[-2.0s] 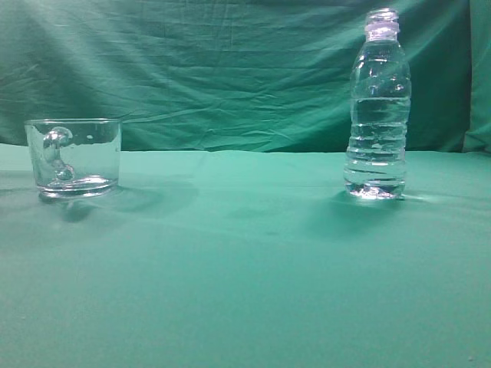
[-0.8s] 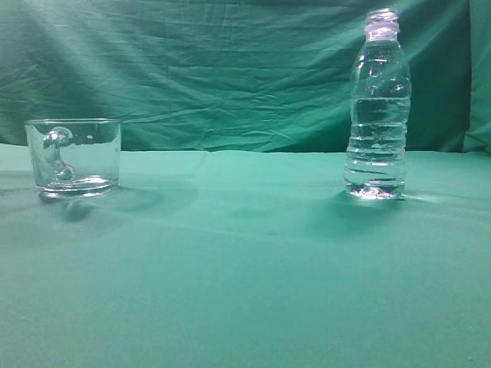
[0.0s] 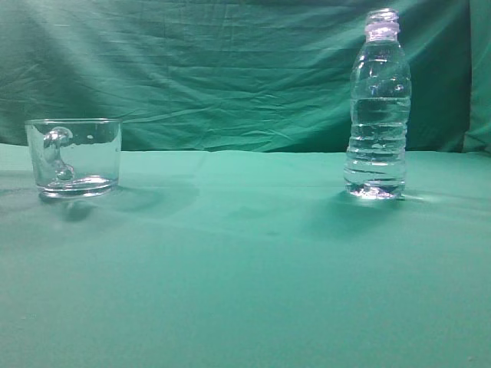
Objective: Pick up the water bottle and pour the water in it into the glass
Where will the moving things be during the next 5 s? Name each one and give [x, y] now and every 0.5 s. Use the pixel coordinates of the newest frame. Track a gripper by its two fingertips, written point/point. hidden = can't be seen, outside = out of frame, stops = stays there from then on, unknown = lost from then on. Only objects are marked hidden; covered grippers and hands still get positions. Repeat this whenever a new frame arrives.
clear plastic water bottle: [378, 107] [378, 107] [378, 107] [378, 107] [374, 102] [356, 82] [339, 62] [293, 49] [212, 46] [177, 66] [171, 76]
robot's right gripper: outside outside [434, 19]/outside [380, 71]/[441, 85] [341, 131]/[395, 141] [347, 139]/[375, 143] [328, 127]/[352, 130] [288, 81]/[308, 76] [206, 74]/[222, 63] [184, 117]/[197, 104] [191, 108]/[199, 91]

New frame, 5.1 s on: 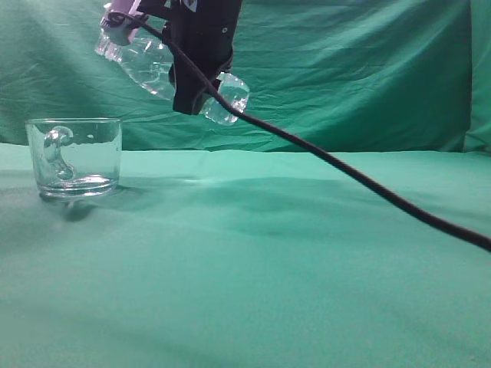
clear plastic water bottle: [172, 74] [171, 66] [171, 61] [171, 59] [171, 57] [171, 57] [171, 57] [180, 25] [270, 10] [378, 0] [411, 21]
robot's right gripper: [193, 106]/[199, 88] [193, 92]/[195, 74] [193, 86]/[193, 68] [192, 81]/[191, 62] [192, 80]/[190, 62] [192, 80]/[191, 61] [191, 81]/[190, 62] [185, 67]/[198, 53] outside outside [377, 61]/[396, 63]

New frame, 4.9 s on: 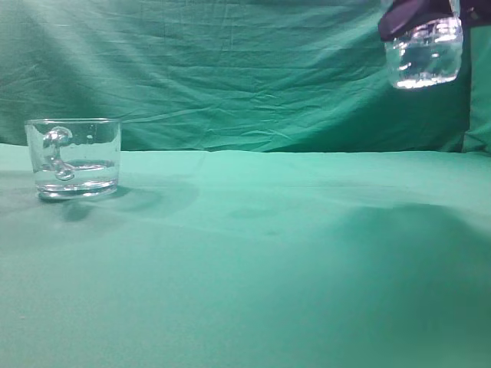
clear plastic water bottle: [420, 4] [383, 73] [375, 96] [375, 101] [376, 106] stops
robot's right gripper: [387, 36]/[407, 39] [348, 112]/[366, 114] [346, 136]/[363, 137] [340, 134]/[369, 136] [332, 96]/[373, 105] outside outside stops

